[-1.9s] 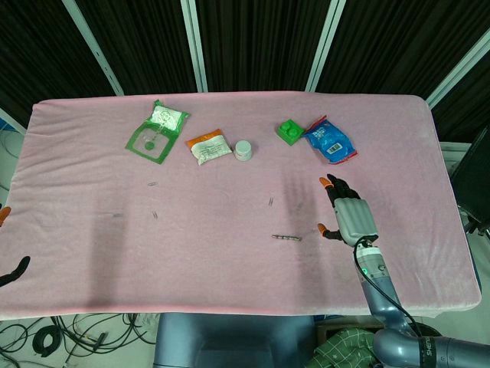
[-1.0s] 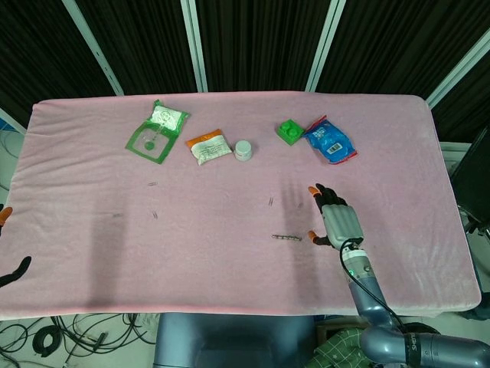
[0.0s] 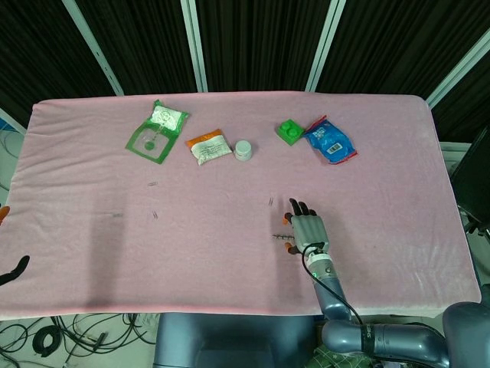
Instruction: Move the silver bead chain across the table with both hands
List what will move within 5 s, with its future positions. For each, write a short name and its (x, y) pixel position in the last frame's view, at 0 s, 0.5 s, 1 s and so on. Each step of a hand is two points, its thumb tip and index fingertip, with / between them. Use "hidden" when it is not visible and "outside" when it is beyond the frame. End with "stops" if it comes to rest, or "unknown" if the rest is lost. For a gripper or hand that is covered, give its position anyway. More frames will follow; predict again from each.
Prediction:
silver bead chain: (287, 238) (287, 238) (287, 238) (287, 238) (287, 238) (287, 238) (287, 238) (284, 234) (280, 219) (269, 197) (263, 189)
right robot hand: (287, 244)/(285, 222) (276, 240)/(276, 226) (273, 239)/(273, 228) (275, 241)/(276, 233) (274, 241)/(275, 234) (274, 240)/(275, 235) (276, 241)/(276, 236) (271, 235)/(272, 231) (268, 219)/(269, 214) (261, 193)/(263, 189) (256, 184)/(258, 180)

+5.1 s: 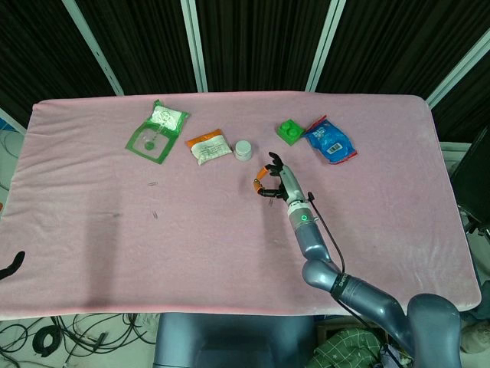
silver bead chain: (262, 188) (262, 190) (263, 192) (265, 194) (268, 197) (272, 200) (286, 203) (295, 201) (295, 200) (294, 201) (288, 205)
right robot hand: (255, 182)/(257, 179) (255, 184)/(257, 180) (256, 186)/(258, 182) (258, 188)/(259, 184) (260, 192)/(262, 188) (265, 196)/(267, 192) (279, 200)/(281, 196) (288, 197)/(290, 193) (288, 196)/(291, 192) (286, 197)/(288, 193) (278, 203)/(280, 199)

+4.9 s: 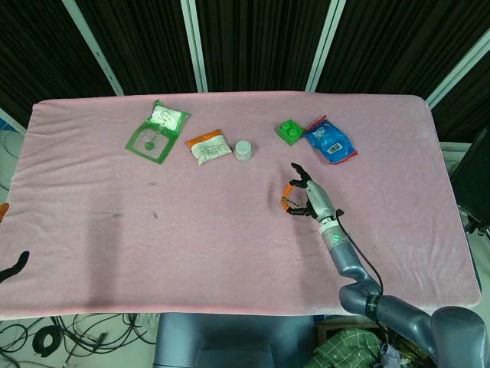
silver bead chain: (292, 203) (275, 215) (251, 218) (233, 221) (223, 222) (215, 223) (211, 225) stops
left robot hand: (28, 252)/(8, 204) (28, 253)/(9, 204) (27, 254)/(7, 204) (26, 253)/(4, 204) (24, 253)/(3, 204) (24, 252)/(3, 203) (25, 252)/(3, 203) (27, 252)/(6, 203) (34, 253)/(17, 204) (44, 254)/(30, 205) (54, 250)/(44, 201)
right robot hand: (282, 200)/(284, 196) (264, 216)/(265, 212) (239, 221)/(240, 216) (222, 224)/(222, 219) (211, 225)/(211, 220) (202, 225)/(202, 220) (198, 228)/(197, 217) (207, 226)/(204, 185) (258, 203)/(255, 158) (327, 203)/(326, 155) (394, 251)/(398, 205)

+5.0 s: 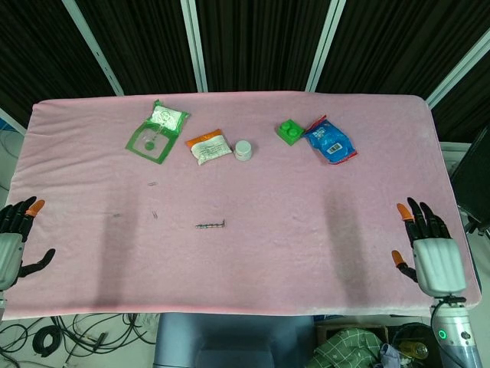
left robot hand: (54, 250)/(44, 201) (72, 248)/(70, 204) (119, 235)/(125, 201) (165, 228)/(172, 202) (178, 230)/(183, 210) (188, 231)/(193, 216) (190, 230)/(194, 217) (195, 230)/(198, 220) (197, 231)/(201, 222) stops
right robot hand: (394, 251)/(398, 205) (400, 279)/(407, 233) (396, 282)/(401, 236) (403, 279)/(410, 233) (410, 276)/(421, 230) (411, 275)/(422, 228) (413, 275)/(424, 228) (414, 274)/(426, 228) (416, 273)/(429, 227) stops

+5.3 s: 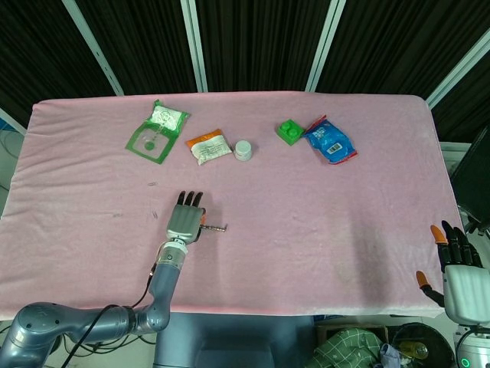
silver bead chain: (212, 228) (211, 228) (208, 225) (198, 215) (184, 207) (159, 206) (146, 209) (143, 211) (142, 212) (144, 212) (137, 209)
metal paper clip: (226, 228) (225, 228) (223, 227) (211, 217) (198, 209) (172, 208) (159, 210) (156, 212) (155, 212) (157, 213) (150, 210)
metal paper clip: (226, 228) (225, 229) (223, 228) (211, 218) (198, 209) (172, 208) (159, 211) (156, 213) (155, 213) (157, 214) (150, 211)
left robot hand: (200, 228)/(203, 224) (200, 228)/(202, 224) (197, 225)/(200, 220) (188, 216)/(190, 212) (175, 209)/(177, 203) (149, 207)/(151, 202) (136, 209)/(139, 205) (134, 211)/(136, 206) (133, 212)/(136, 207) (136, 212)/(138, 207) (128, 210)/(130, 205)

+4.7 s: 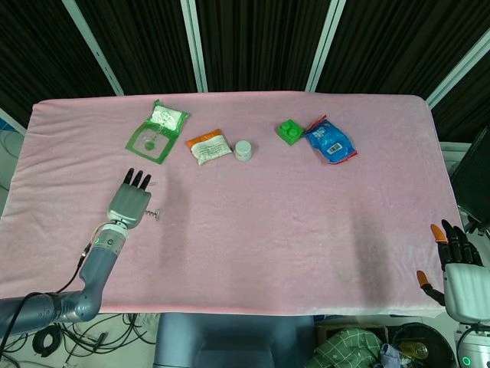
silver bead chain: (145, 212) (132, 207) (114, 211) (102, 212) (104, 211) (107, 212) (113, 193) (122, 179) (131, 177) (141, 179) (142, 181)
metal paper clip: (158, 213) (145, 209) (127, 212) (115, 213) (117, 212) (120, 213) (126, 194) (135, 181) (144, 179) (152, 181) (154, 182)
metal paper clip: (158, 214) (145, 209) (127, 213) (115, 213) (117, 213) (120, 214) (126, 194) (135, 181) (144, 179) (152, 182) (154, 183)
metal paper clip: (157, 216) (144, 211) (125, 214) (113, 215) (116, 214) (118, 215) (125, 196) (134, 183) (142, 181) (151, 183) (153, 186)
metal paper clip: hidden hidden hidden (117, 215) (117, 215) (118, 215) (125, 196) (134, 182) (143, 181) (152, 182) (154, 184)
left robot hand: (137, 212)/(139, 208) (122, 208)/(124, 203) (104, 211)/(106, 207) (92, 212)/(95, 207) (95, 211)/(97, 206) (98, 212)/(100, 208) (104, 194)/(106, 189) (113, 180)/(116, 176) (123, 177)/(126, 172) (132, 179)/(135, 174) (134, 180)/(137, 176)
right robot hand: (419, 271)/(432, 225) (419, 271)/(432, 225) (419, 271)/(432, 225) (419, 271)/(433, 225) (419, 271)/(433, 224) (419, 270)/(433, 224) (419, 270)/(433, 224) (425, 269)/(441, 223) (428, 268)/(445, 222) stops

